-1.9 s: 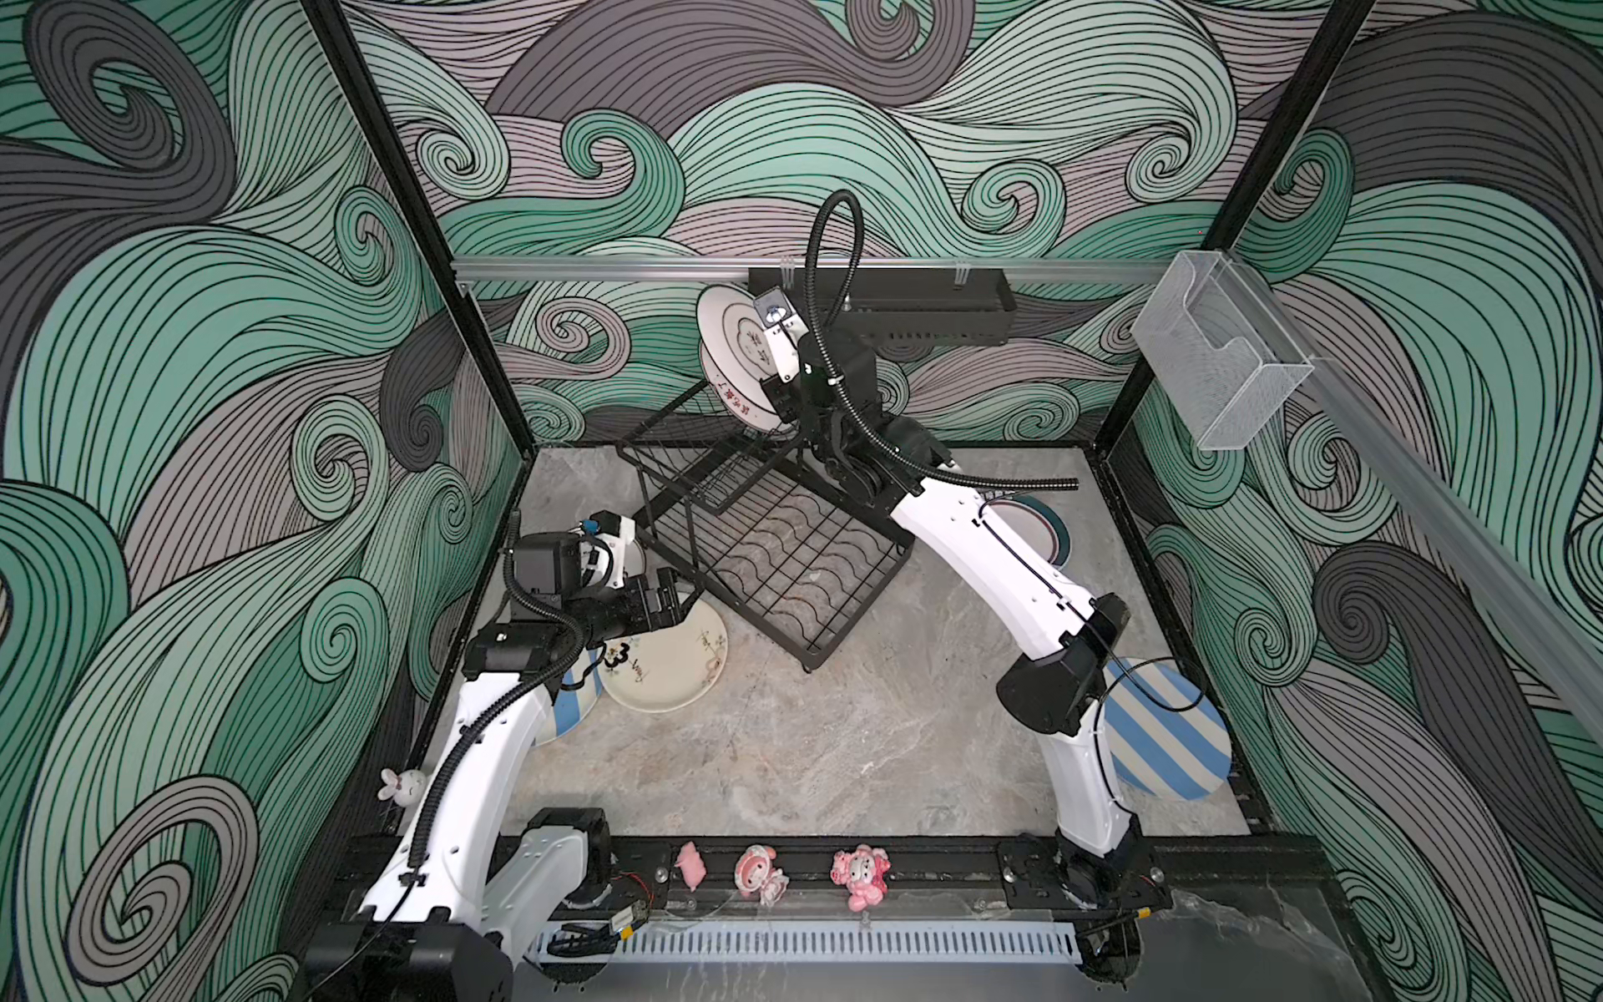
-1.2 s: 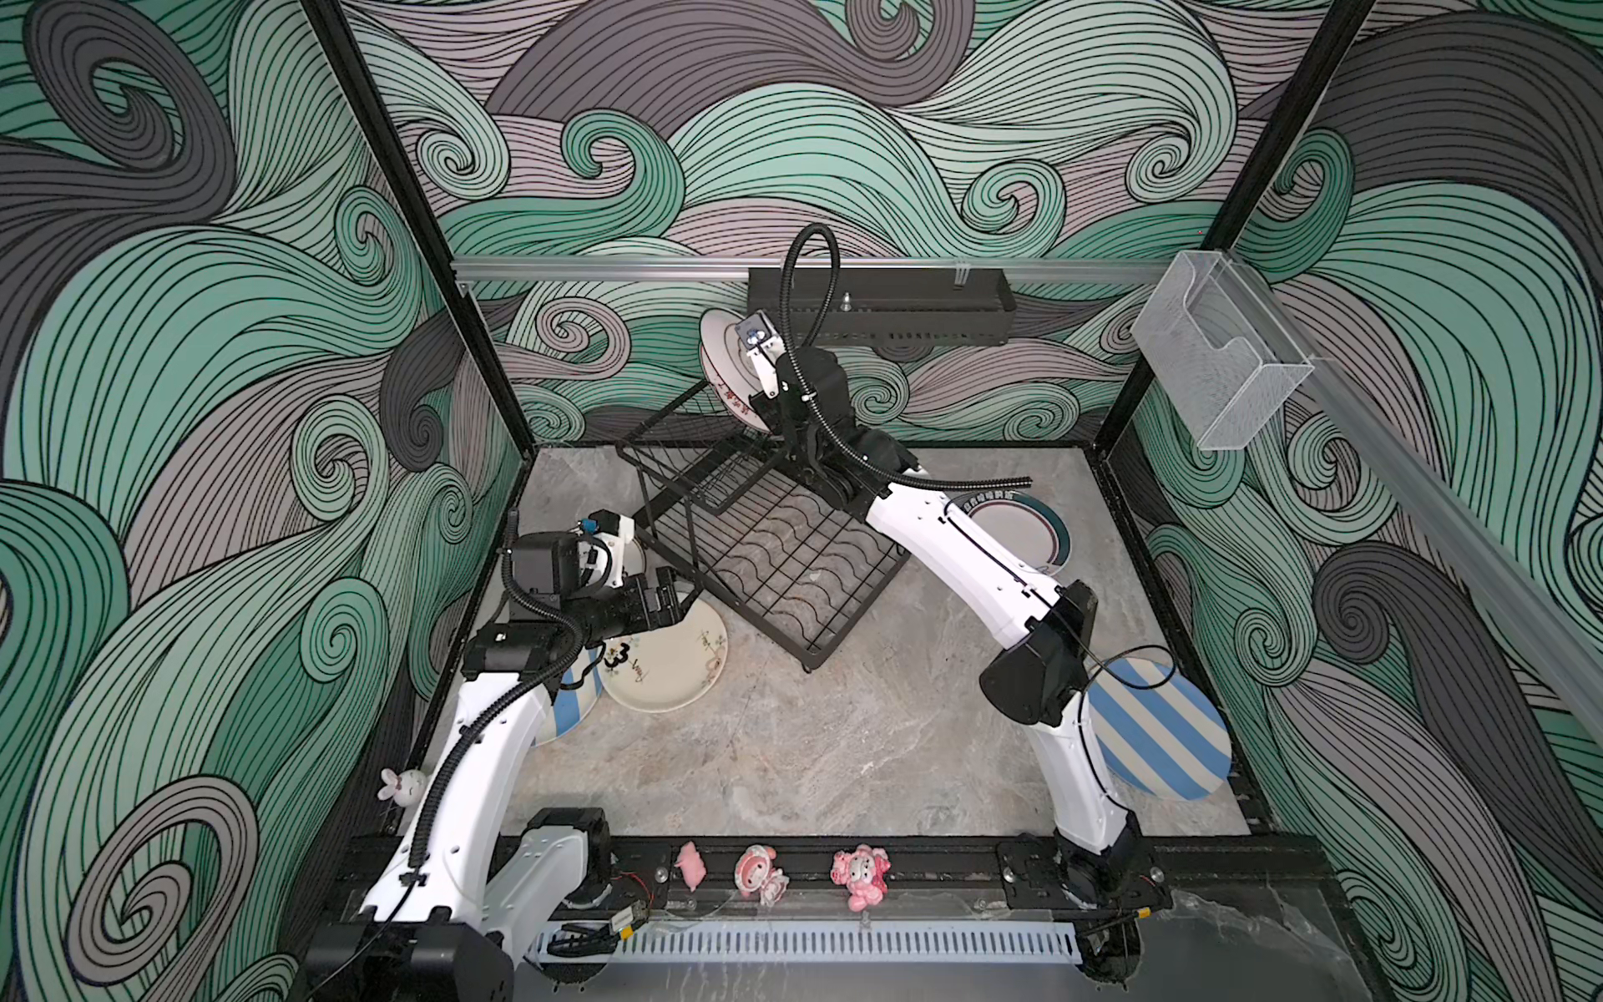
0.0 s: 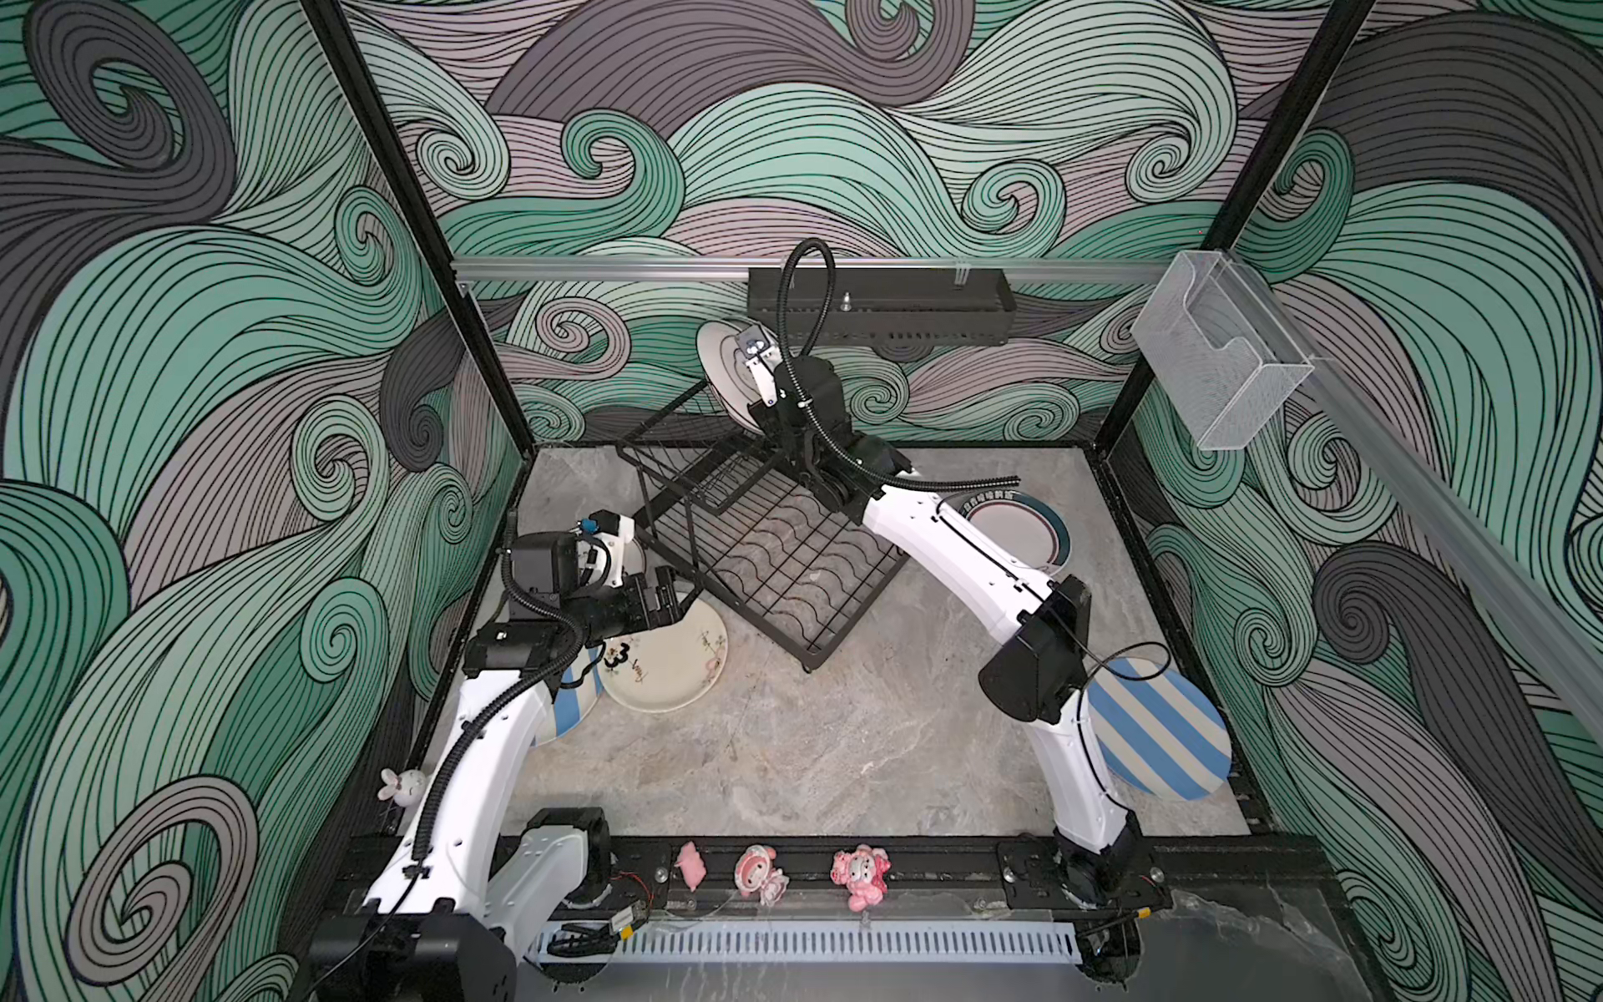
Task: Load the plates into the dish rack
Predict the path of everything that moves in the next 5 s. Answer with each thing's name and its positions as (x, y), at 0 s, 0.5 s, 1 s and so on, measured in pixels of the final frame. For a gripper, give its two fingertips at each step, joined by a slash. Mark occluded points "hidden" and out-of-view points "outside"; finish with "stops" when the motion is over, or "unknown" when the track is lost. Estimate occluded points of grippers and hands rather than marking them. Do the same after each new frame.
left gripper: (691, 606)/(686, 581) (691, 606)/(686, 581) (691, 606)/(686, 581) (691, 606)/(686, 581) (691, 606)/(686, 581) (693, 606)/(688, 581) (697, 610)/(692, 585) (718, 617)/(713, 593) (755, 628)/(751, 606) (784, 633)/(780, 612) (809, 636)/(806, 616)
right gripper: (746, 411)/(756, 403) (744, 413)/(754, 406) (741, 418)/(751, 411) (739, 420)/(753, 411) (751, 411)/(768, 401) (834, 428)/(846, 414) (949, 530)/(953, 510) (1020, 624)/(1025, 598) (1036, 657)/(1047, 629) (1045, 665)/(1058, 637) (1052, 671)/(1067, 644)

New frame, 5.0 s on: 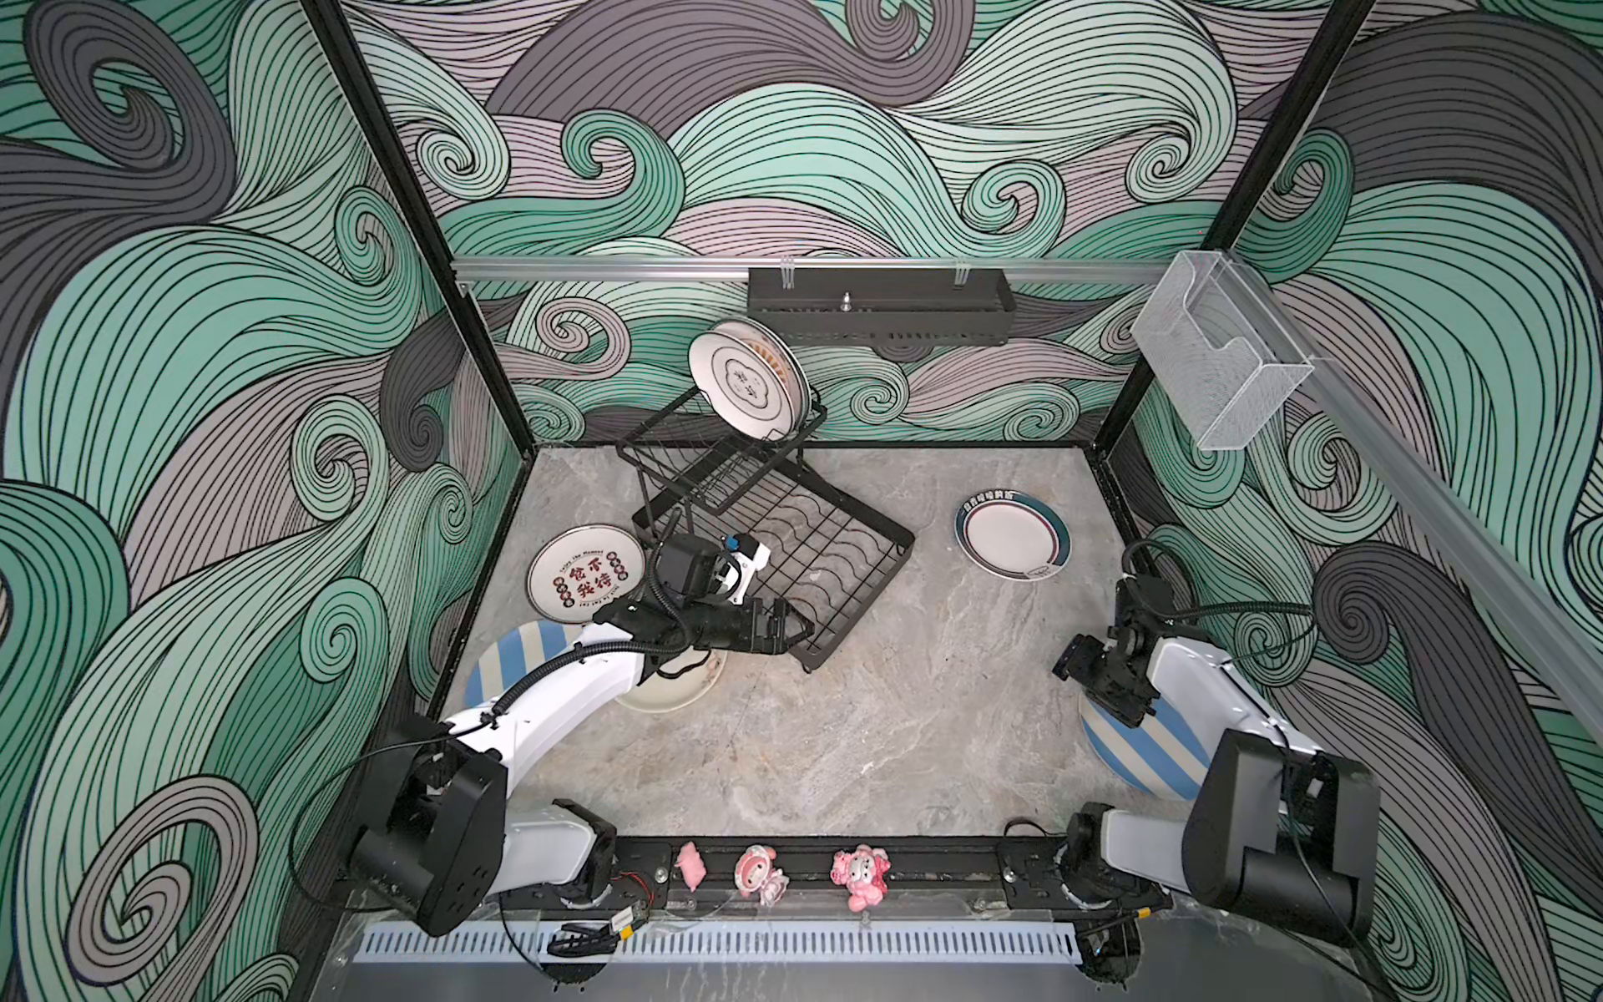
blue and white striped plate: (1155, 729) (1155, 729) (1152, 726) (1117, 712) (1082, 698) (1047, 684) (1007, 695) (967, 707) stops
left gripper: (809, 636)/(806, 616) (806, 639)/(804, 619) (799, 639)/(797, 619) (796, 642)/(793, 622) (792, 645)/(790, 625) (789, 649)/(786, 629) (787, 651)/(784, 631) (784, 653)/(782, 633) (794, 668)/(794, 646) (845, 691)/(851, 673) (883, 702)/(892, 683)
right gripper: (1052, 671)/(1067, 644) (1067, 664)/(1082, 639) (1054, 654)/(1072, 629) (1019, 656)/(1038, 632) (984, 659)/(1004, 635) (949, 661)/(969, 639) (909, 660)/(929, 637) (870, 659)/(890, 634) (900, 651)/(920, 630) (967, 675)/(985, 657) (987, 691)/(1007, 671)

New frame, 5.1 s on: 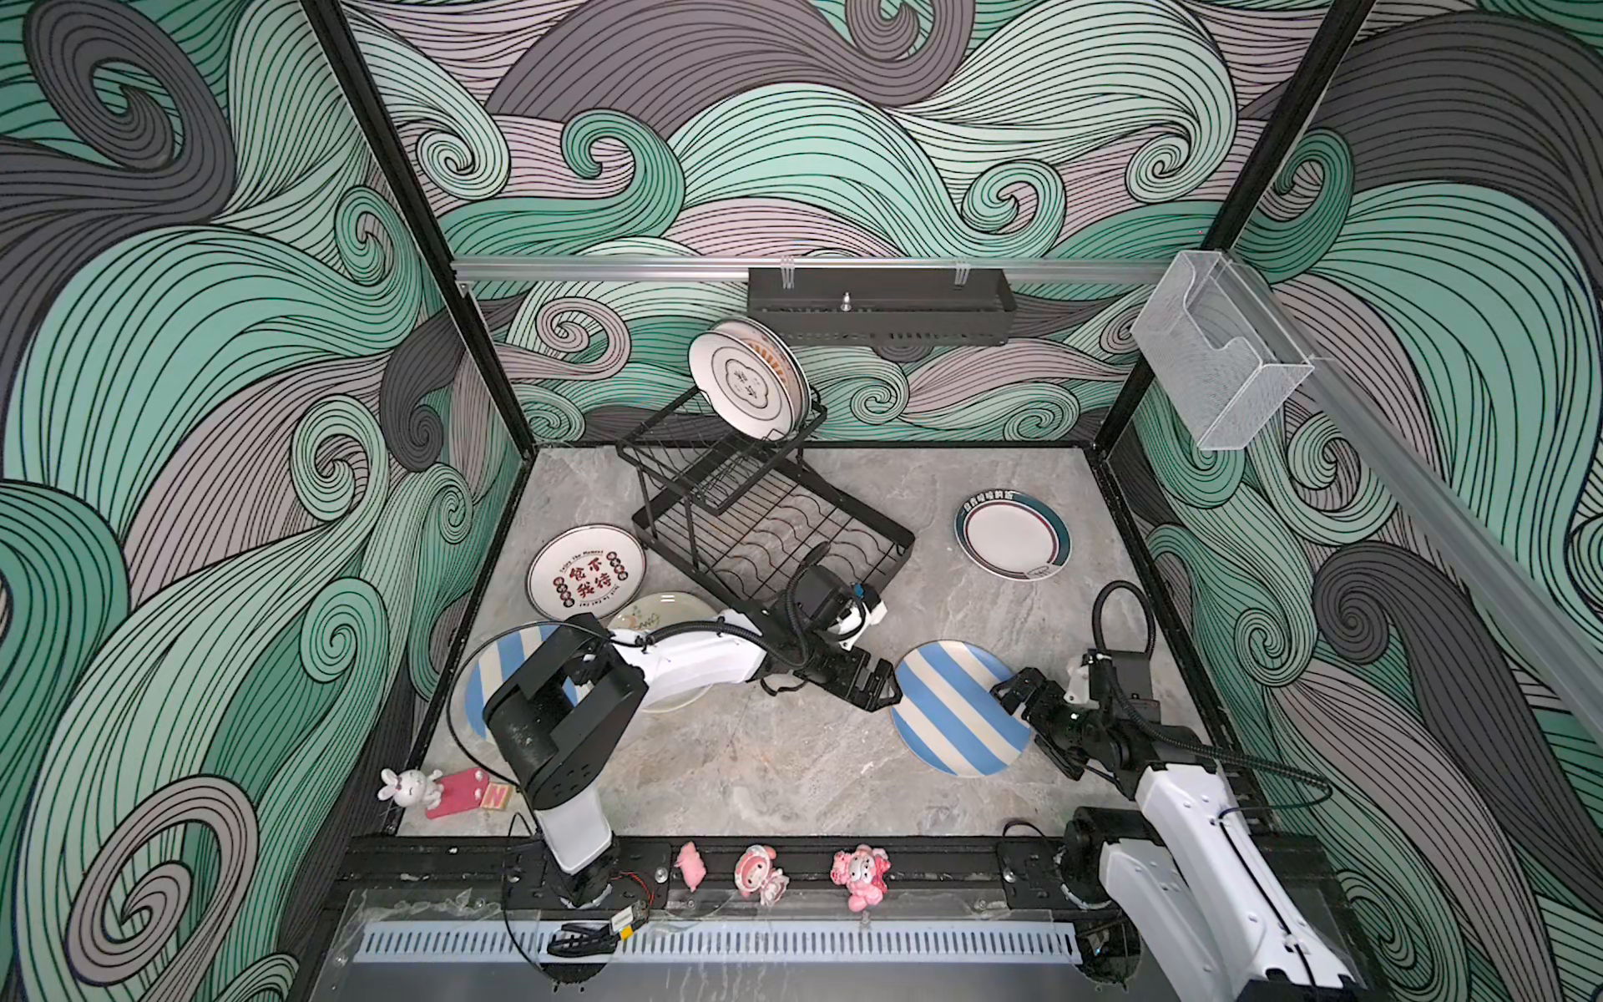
left gripper: (892, 704)/(902, 684) (919, 714)/(929, 696) (932, 729)/(942, 712) (927, 723)/(937, 704) (924, 714)/(934, 694) (929, 714)/(939, 694) (929, 709)/(939, 689) (927, 706)/(937, 686) (926, 705)/(936, 682) (943, 715)/(953, 695) (953, 714)/(962, 694)

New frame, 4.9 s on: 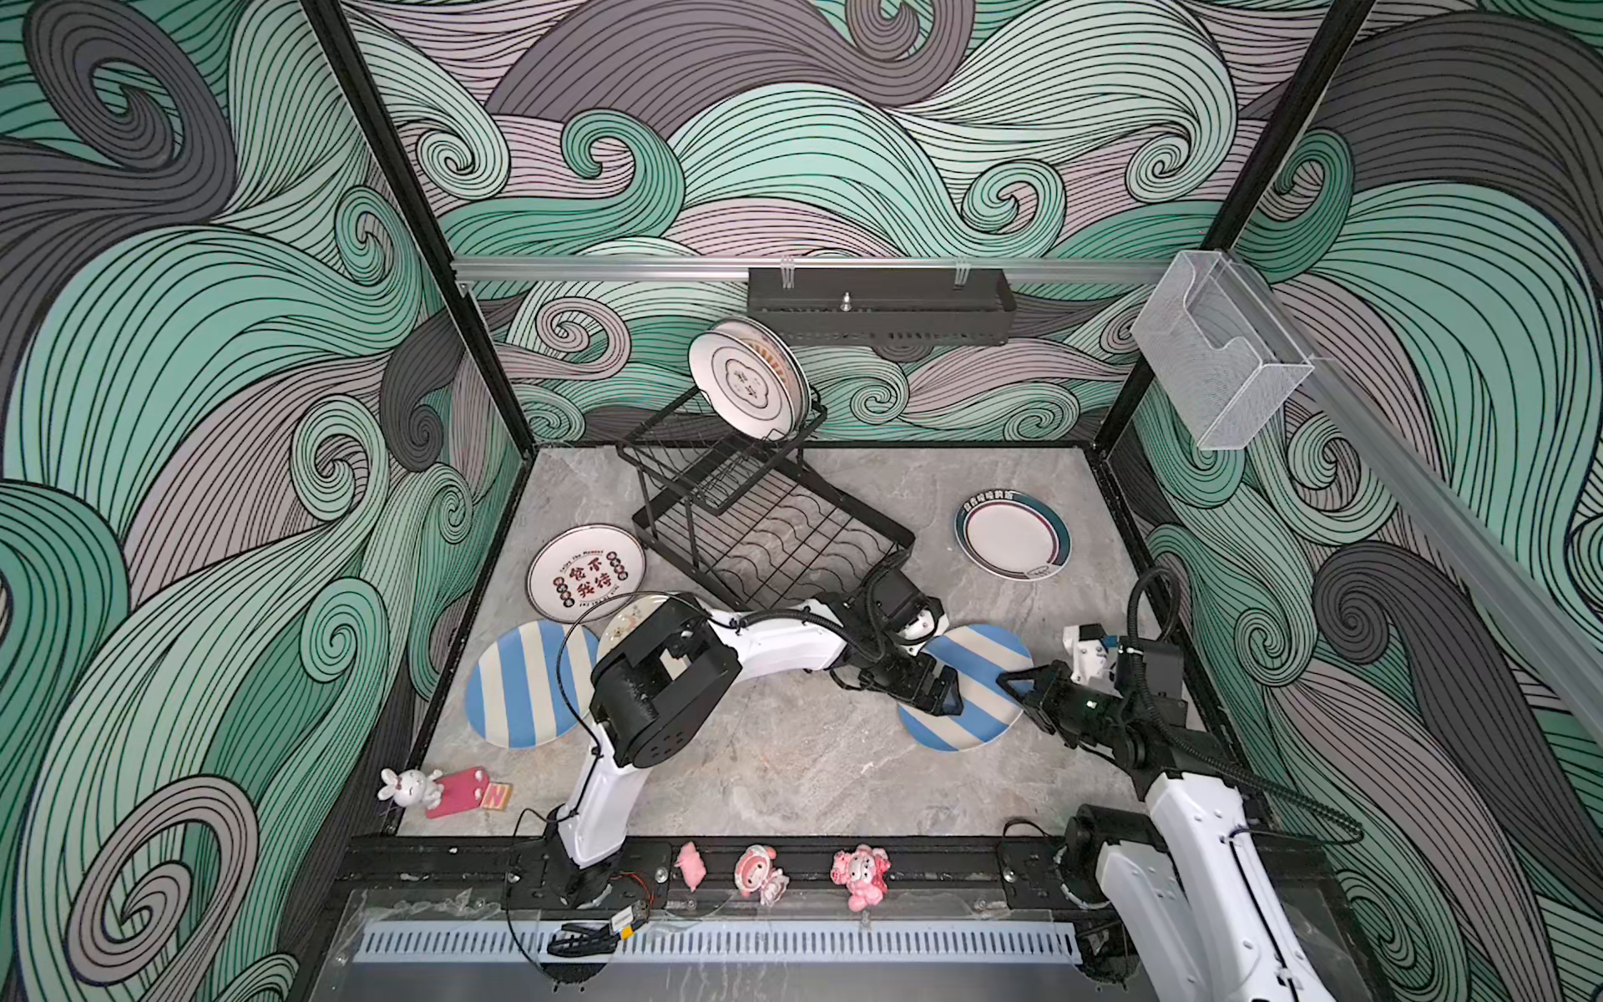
blue and white striped plate: (967, 686) (969, 684) (987, 604) (900, 515) (799, 391) (741, 386) (731, 361) (741, 364) (736, 376) (734, 383) (731, 393)
left gripper: (952, 716)/(962, 696) (954, 709)/(964, 689) (879, 629)/(884, 606) (708, 611)/(708, 586) stops
right gripper: (997, 681)/(1004, 671) (1002, 681)/(1012, 671) (1022, 606)/(1029, 596) (934, 508)/(942, 498) (824, 391)/(832, 381) (761, 383)/(772, 373) (754, 361)/(764, 351) (766, 361)/(776, 351) (761, 371)/(771, 361) (756, 381)/(766, 371) (751, 391)/(761, 381)

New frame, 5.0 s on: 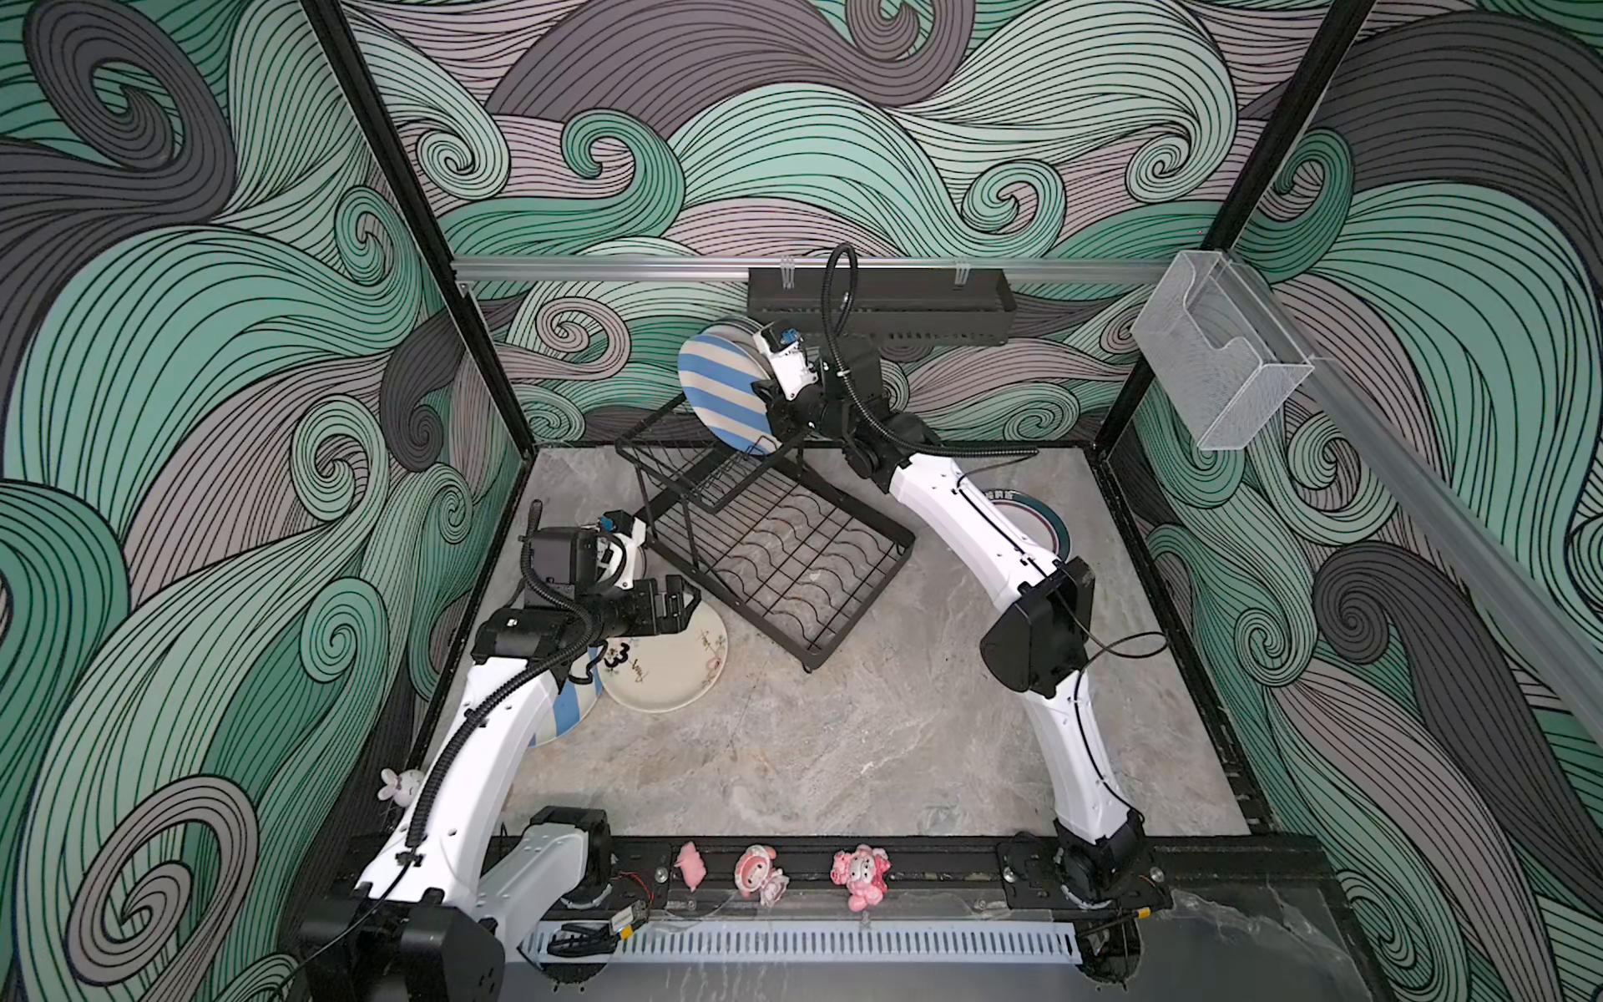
left gripper: (699, 611)/(699, 586) (699, 611)/(699, 586) (699, 611)/(699, 586) (699, 611)/(699, 586) (699, 611)/(699, 586) (699, 611)/(699, 586) (699, 611)/(699, 586) (699, 611)/(699, 586) (707, 607)/(707, 582) (714, 604)/(714, 579) (731, 606)/(731, 581)
right gripper: (751, 391)/(761, 381) (751, 388)/(761, 378) (761, 378)/(772, 368) (759, 378)/(769, 368) (754, 376)/(765, 366) (754, 376)/(764, 366) (751, 379)/(767, 367) (750, 389)/(779, 374) (841, 483)/(857, 464) (932, 576)/(934, 554) (947, 557)/(951, 534)

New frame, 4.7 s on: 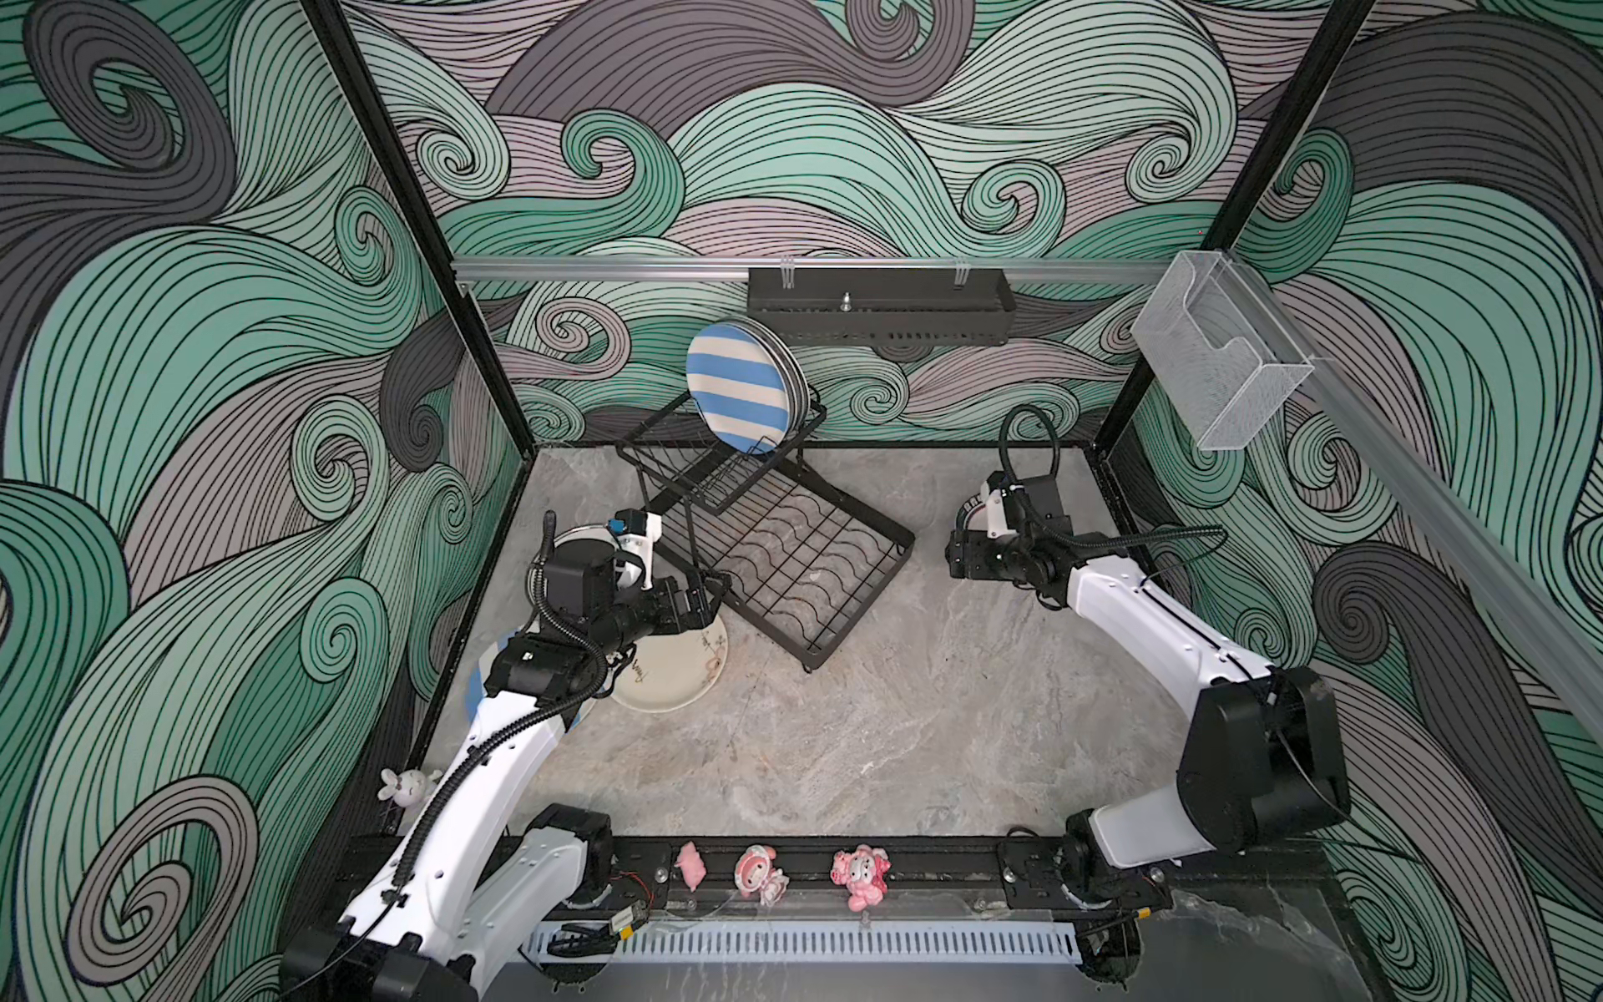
green-rimmed white plate: (1012, 534) (1012, 534) (1012, 534) (1009, 539) (1002, 557) (993, 581) (980, 624) (957, 658) (936, 676) (924, 681) (914, 684)
left gripper: (726, 604)/(726, 579) (734, 607)/(734, 582) (741, 611)/(741, 586) (746, 614)/(746, 589) (746, 615)/(746, 590) (749, 619)/(749, 594) (759, 630)/(759, 605) (761, 634)/(761, 609) (760, 639)/(760, 614) (763, 650)/(764, 626) (770, 663)/(772, 640)
right gripper: (947, 561)/(949, 539) (948, 555)/(952, 532) (949, 550)/(955, 525) (948, 552)/(956, 528) (943, 571)/(952, 548) (934, 598)/(944, 575) (902, 642)/(912, 617) (864, 674)/(874, 649) (839, 685)/(851, 660) (872, 688)/(883, 664) (923, 690)/(933, 667)

